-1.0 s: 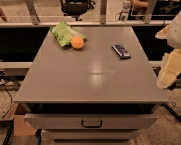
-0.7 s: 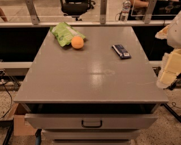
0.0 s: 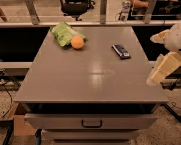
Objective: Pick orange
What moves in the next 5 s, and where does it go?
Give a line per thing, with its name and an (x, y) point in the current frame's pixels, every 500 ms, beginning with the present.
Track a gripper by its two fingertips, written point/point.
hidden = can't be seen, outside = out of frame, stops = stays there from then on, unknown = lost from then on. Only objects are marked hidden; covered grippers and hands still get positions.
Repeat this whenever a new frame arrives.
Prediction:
robot gripper: (149, 83)/(151, 39) (134, 77)/(144, 37) (120, 70)/(136, 35) (110, 67)/(126, 35) (100, 64)/(116, 35) (87, 61)/(105, 34) (79, 56)/(98, 31) (72, 54)/(91, 34) (68, 52)/(86, 35) (68, 47)/(82, 34) (71, 43)/(77, 35)

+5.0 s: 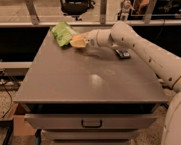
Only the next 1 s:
orange: (78, 42) (83, 33) (87, 28)
robot gripper: (71, 43)/(77, 35) (76, 35)/(82, 27) (80, 30)/(86, 21)

